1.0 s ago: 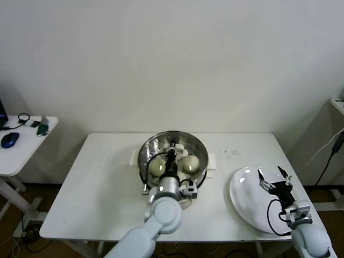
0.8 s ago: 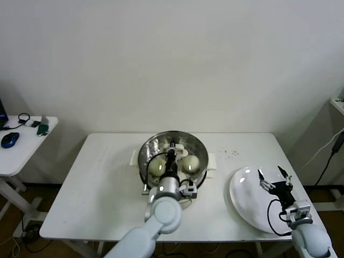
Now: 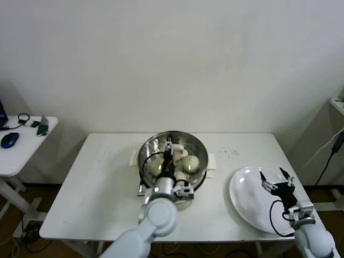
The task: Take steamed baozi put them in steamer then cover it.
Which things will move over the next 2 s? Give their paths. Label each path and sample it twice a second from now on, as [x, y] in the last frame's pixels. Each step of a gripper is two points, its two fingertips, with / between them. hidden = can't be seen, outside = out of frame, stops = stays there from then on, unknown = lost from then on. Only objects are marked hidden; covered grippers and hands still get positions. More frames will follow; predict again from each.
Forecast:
robot's left gripper: [169, 136]/[171, 145] [165, 136]/[169, 153] [143, 135]/[153, 150] [96, 145]/[118, 155] [73, 175]/[98, 176]
robot's right gripper: [282, 169]/[261, 172] [282, 170]/[261, 172] [281, 169]/[260, 172] [277, 168]/[257, 172] [272, 168]/[252, 173]

